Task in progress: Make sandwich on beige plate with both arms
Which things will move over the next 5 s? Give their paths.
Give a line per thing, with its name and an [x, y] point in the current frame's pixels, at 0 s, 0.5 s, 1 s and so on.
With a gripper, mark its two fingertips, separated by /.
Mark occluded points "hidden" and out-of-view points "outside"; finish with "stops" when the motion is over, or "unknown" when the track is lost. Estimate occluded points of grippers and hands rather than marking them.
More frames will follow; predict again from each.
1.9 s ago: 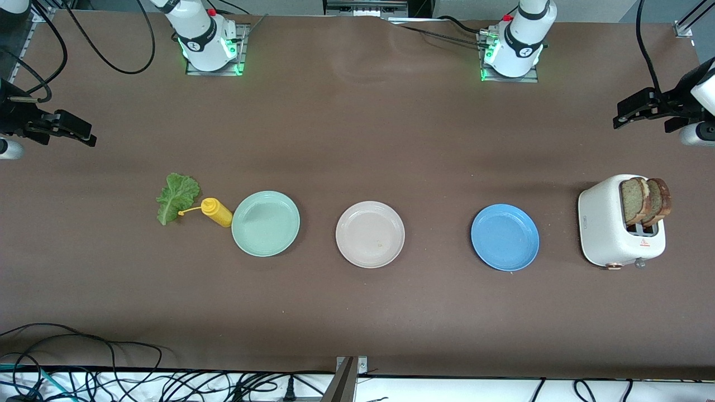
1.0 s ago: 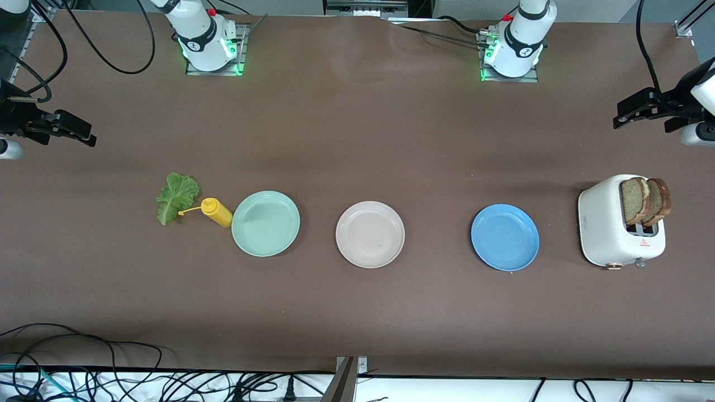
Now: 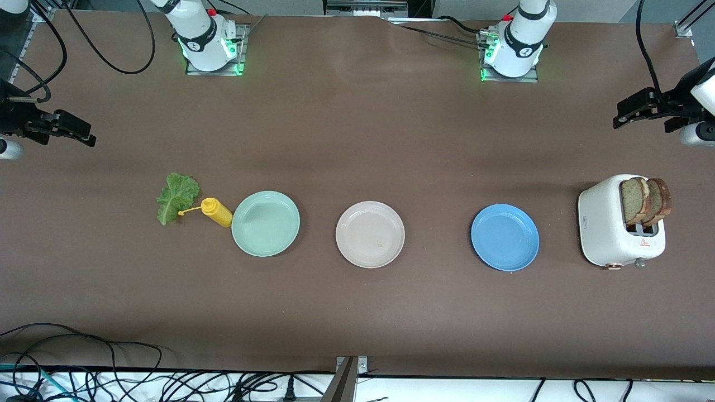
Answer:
robot's left gripper: [616, 124]/[664, 127] [616, 124]/[664, 127] [619, 125]/[666, 128] [615, 130]/[661, 133] [624, 152]/[668, 154] [628, 182]/[667, 185] [625, 194]/[663, 196] [624, 198]/[661, 200] [628, 200]/[665, 202] [625, 202]/[661, 204] [622, 201]/[656, 203]

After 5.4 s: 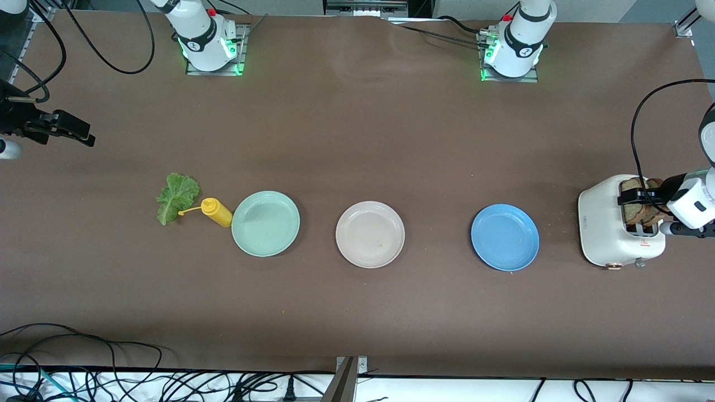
slice of bread: [630, 201] [630, 201] [632, 202] [638, 205] [642, 206] [624, 208] [581, 212] [509, 215] [442, 224] [409, 229] [376, 234]
robot's left gripper: [620, 201]/[646, 202] [621, 202]/[636, 203] [634, 202]/[638, 202] [645, 204]/[649, 205] [655, 204]/[659, 204] [643, 204]/[647, 204] [591, 209]/[593, 208] [519, 213]/[522, 212] [453, 222]/[455, 221] [405, 225]/[407, 224] [382, 233]/[384, 231]

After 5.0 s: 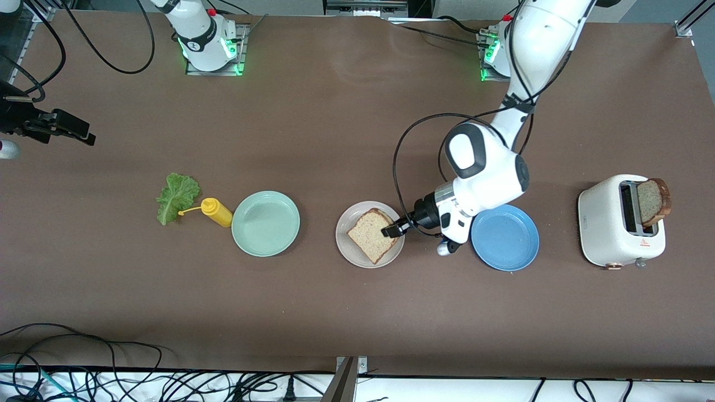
robot's left gripper: [381, 233]/[383, 232] [370, 231]/[371, 230] [371, 233]/[373, 232] [370, 234]/[378, 231] [376, 238]/[398, 233] [392, 240]/[415, 236] [434, 241]/[460, 238] [492, 240]/[522, 237] [546, 230]/[579, 229] [581, 216]/[616, 215] [590, 202]/[628, 202]
robot's right gripper: [50, 139]/[91, 141] [50, 139]/[91, 141] [50, 139]/[91, 141] [50, 139]/[91, 141] [50, 139]/[91, 141] [48, 141]/[91, 144] [79, 183]/[117, 186] [134, 198]/[164, 204] [164, 198]/[188, 203] [174, 202]/[179, 202] [174, 202]/[176, 203]

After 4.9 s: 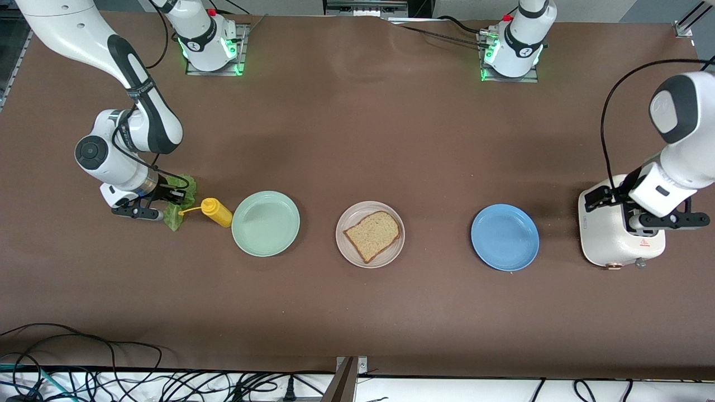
green lettuce leaf: [179, 199] [172, 201] [160, 202] [125, 185] [140, 177] [199, 188] [263, 203] [327, 218] [359, 224] [359, 220] [370, 217]
robot's left gripper: [588, 208]/[625, 207] [591, 183]/[630, 182] [598, 157]/[640, 156] [606, 137]/[650, 137] [605, 122]/[650, 123] [605, 119]/[650, 120] [605, 122]/[650, 123] [599, 125]/[644, 127] [600, 132]/[645, 133] [603, 138]/[647, 139] [607, 140]/[651, 140]
robot's right gripper: [175, 202]/[177, 202] [168, 205]/[170, 205] [153, 208]/[155, 208] [118, 194]/[120, 194] [131, 181]/[134, 181] [177, 196]/[179, 197] [245, 215]/[247, 216] [321, 220]/[323, 221] [351, 226]/[353, 226] [352, 224]/[353, 225] [363, 216]/[365, 217]

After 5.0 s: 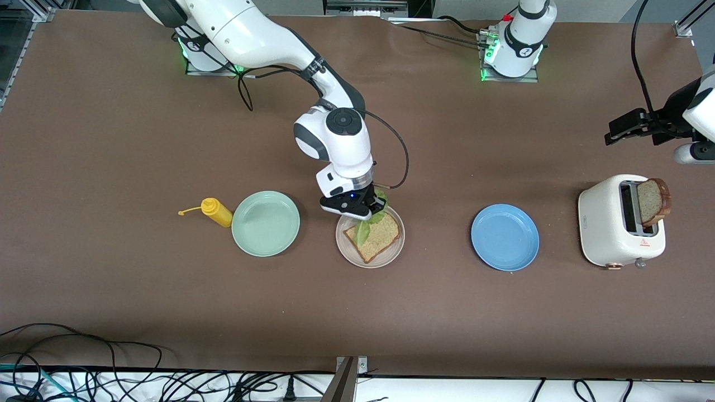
green lettuce leaf: [371, 217] [372, 219] [376, 224] [383, 227] stops
robot's right gripper: [363, 217]/[365, 218] [363, 219]/[368, 220] [351, 225]/[371, 230] [337, 226]/[367, 235] [287, 232]/[319, 247] [236, 225]/[271, 241] [153, 182]/[195, 187] [117, 164]/[153, 157] [126, 183]/[153, 167] [138, 198]/[157, 175] [165, 217]/[179, 189]

